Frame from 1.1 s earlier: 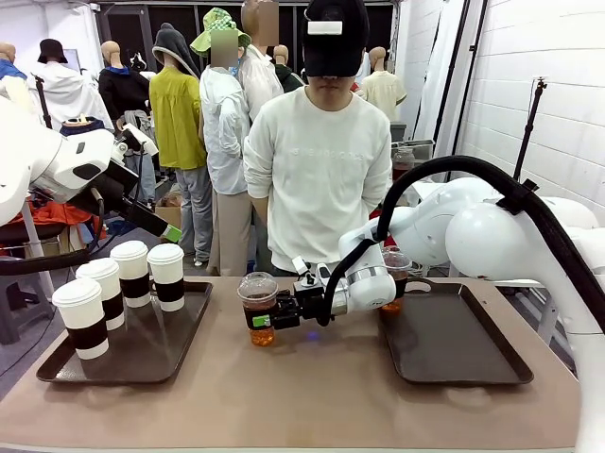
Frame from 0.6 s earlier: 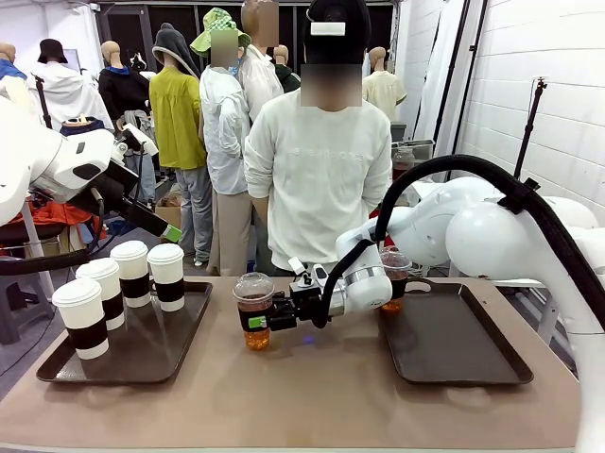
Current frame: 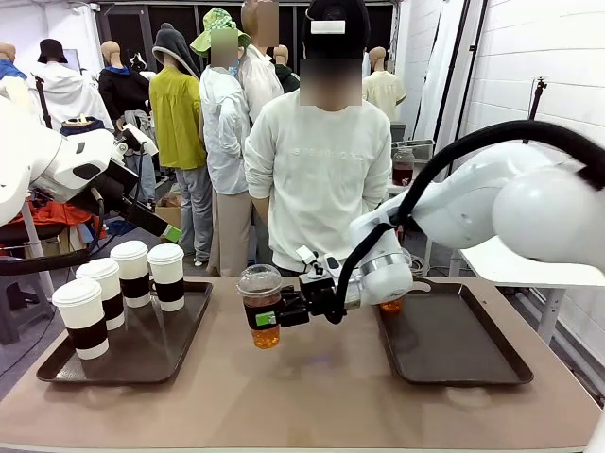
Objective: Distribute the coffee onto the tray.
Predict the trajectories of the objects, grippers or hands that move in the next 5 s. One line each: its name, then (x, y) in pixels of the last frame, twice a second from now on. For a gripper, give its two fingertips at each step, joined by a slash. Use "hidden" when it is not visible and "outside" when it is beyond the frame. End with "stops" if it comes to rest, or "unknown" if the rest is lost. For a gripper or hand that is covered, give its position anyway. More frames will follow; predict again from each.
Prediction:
clear plastic cup of iced coffee: (262, 306) (299, 298) (329, 291) (331, 293) (356, 292) (395, 290) (415, 294) (418, 304) (421, 314) stops
robot's right gripper: (251, 309)/(254, 320) (287, 300)/(286, 313) (319, 292)/(317, 304) (319, 294)/(317, 306) (345, 294)/(343, 305) (385, 288)/(382, 299) (409, 295)/(404, 306) (410, 310)/(405, 322) (411, 313)/(407, 324) (410, 314)/(406, 325) (416, 315)/(409, 327)

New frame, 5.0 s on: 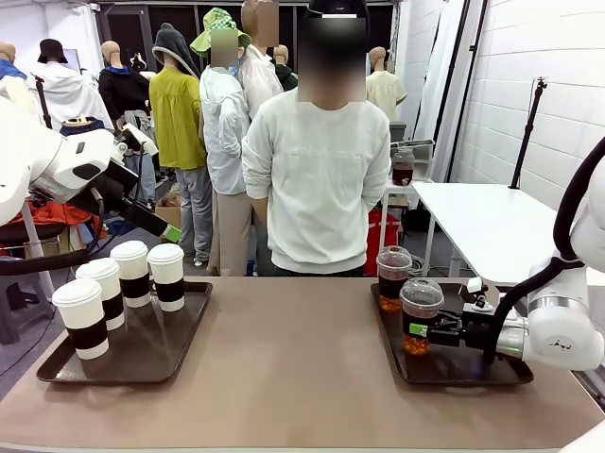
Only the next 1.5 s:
robot's right gripper: (416, 315)/(409, 327) (427, 320)/(418, 332) (435, 321)/(426, 332) (435, 321)/(426, 333)

